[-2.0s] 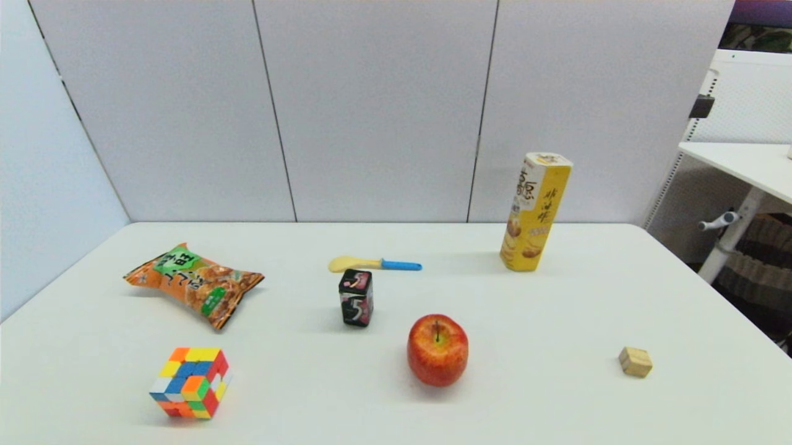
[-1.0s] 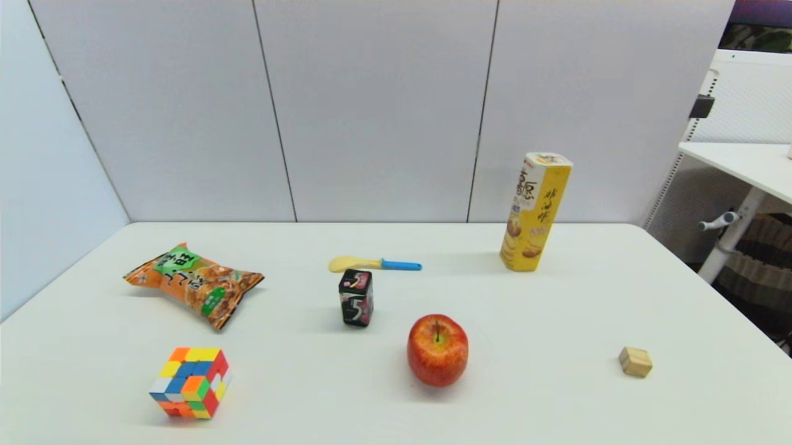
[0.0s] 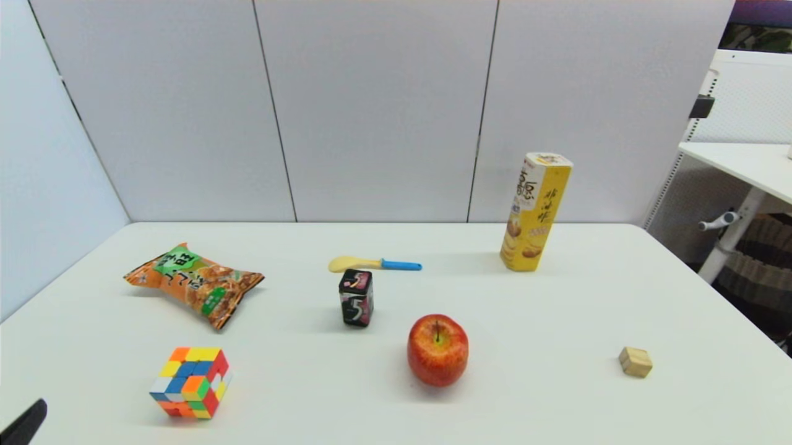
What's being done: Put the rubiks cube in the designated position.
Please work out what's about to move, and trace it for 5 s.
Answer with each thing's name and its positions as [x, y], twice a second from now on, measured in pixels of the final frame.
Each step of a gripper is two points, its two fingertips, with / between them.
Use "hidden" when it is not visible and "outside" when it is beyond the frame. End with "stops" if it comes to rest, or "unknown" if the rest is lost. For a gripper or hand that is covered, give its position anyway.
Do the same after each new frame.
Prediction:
multicolored Rubik's cube: [191, 383] [191, 383] [191, 383] [191, 383] [191, 383] [191, 383] [191, 383] [202, 357] [216, 326] [229, 295] [299, 182]
robot's left gripper: outside/[21, 413] [1, 247]/[99, 272] [98, 299]/[182, 314] [131, 340]/[210, 353] [133, 366]/[213, 376] [141, 374]/[220, 381] [150, 383]/[227, 392] [154, 387]/[230, 397] [170, 394]/[213, 400] [213, 307]/[252, 315] [286, 176]/[319, 187]

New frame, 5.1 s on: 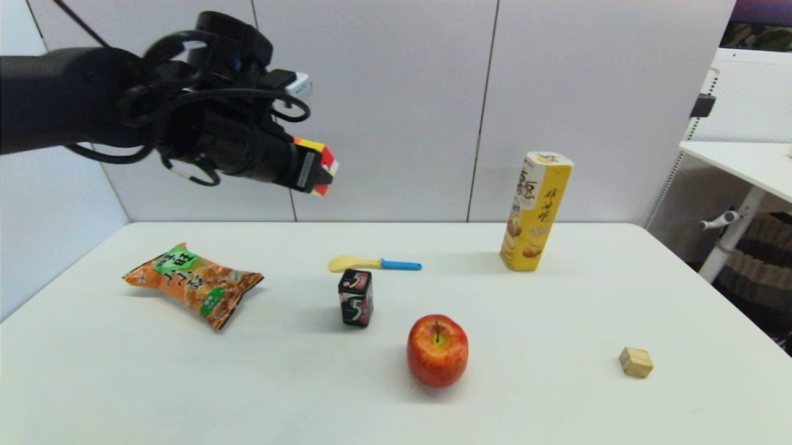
multicolored Rubik's cube: [309, 166] [358, 195] [366, 227] [366, 239] stops
robot's left gripper: [299, 169]/[330, 180] [353, 198]/[377, 206] [359, 225]/[382, 234] [356, 218]/[388, 229] [318, 127]/[366, 142] [127, 60]/[218, 88] outside/[68, 317] outside outside stops

